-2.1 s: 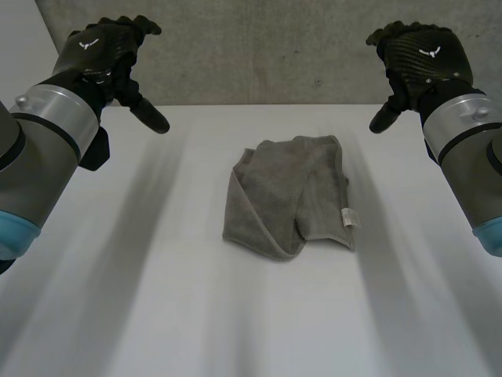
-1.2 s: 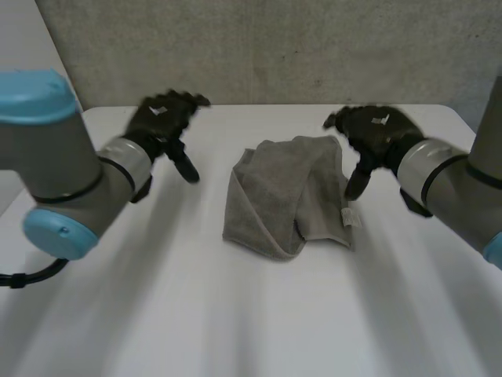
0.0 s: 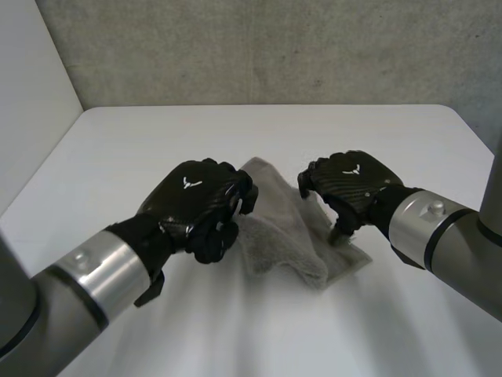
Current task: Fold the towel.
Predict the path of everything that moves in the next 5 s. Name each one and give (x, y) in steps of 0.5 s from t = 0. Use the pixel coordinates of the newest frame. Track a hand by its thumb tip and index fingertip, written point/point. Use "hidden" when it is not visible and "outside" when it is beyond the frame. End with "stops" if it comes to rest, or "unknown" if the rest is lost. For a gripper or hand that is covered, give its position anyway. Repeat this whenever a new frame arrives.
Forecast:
grey towel: (285, 229) (280, 237) (273, 224) (251, 141) (231, 94) (240, 196) (244, 196) (245, 196) (250, 199) (249, 198) (251, 193)
left robot hand: (235, 228)/(246, 210) (236, 242)/(246, 225) (227, 211)/(236, 193) (221, 169)/(231, 147) outside (168, 245)/(184, 199) (148, 244)/(164, 179) (159, 213)/(168, 180) (170, 210)/(176, 189) (152, 200)/(157, 184) (131, 177)/(136, 160)
right robot hand: (333, 241)/(304, 196) (336, 310)/(298, 241) (314, 269)/(294, 215) (312, 187)/(300, 160) outside (316, 223)/(299, 198) (332, 228)/(317, 202) (336, 229)/(322, 203) (356, 241)/(342, 183) (356, 251)/(348, 197) (374, 208)/(363, 166)

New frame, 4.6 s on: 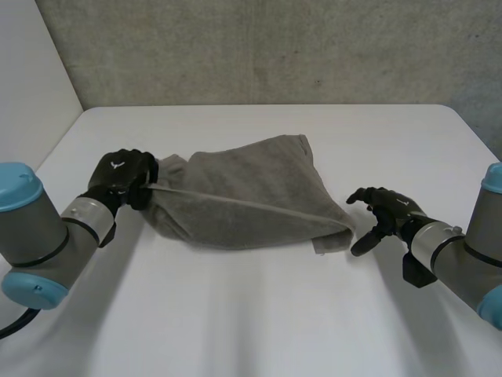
grey towel: (248, 198) (252, 192) (255, 186) (259, 180) (227, 59) (233, 72) (248, 118) (258, 166) (261, 214) (256, 196) (255, 199)
left robot hand: (147, 198)/(151, 182) (127, 172)/(133, 154) (106, 146)/(114, 126) (85, 119)/(95, 97) outside outside outside (122, 166)/(130, 148) (147, 193)/(158, 173) (159, 173)/(169, 151) (150, 183)/(156, 136)
right robot hand: (355, 252)/(348, 202) (379, 197)/(367, 157) (403, 142)/(385, 112) (428, 86)/(404, 68) outside outside outside (373, 153)/(356, 133) (371, 187)/(350, 170) (350, 170)/(335, 152) (365, 190)/(346, 153)

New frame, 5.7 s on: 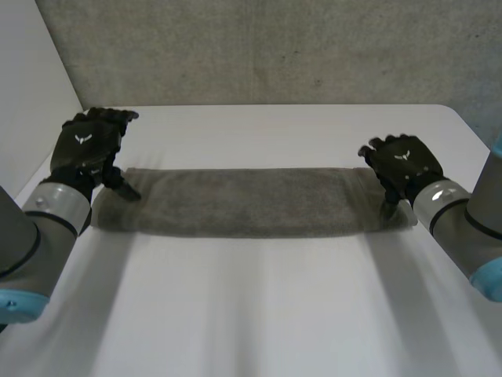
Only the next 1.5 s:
grey towel: (253, 202) (253, 202) (323, 210) (253, 212)
left robot hand: (138, 198)/(136, 115) (142, 210)/(141, 130) (144, 217)/(143, 137) (144, 217)/(144, 137)
right robot hand: (385, 218)/(361, 153) (407, 220)/(393, 196) (499, 191)/(488, 167) (196, 246)/(175, 221)

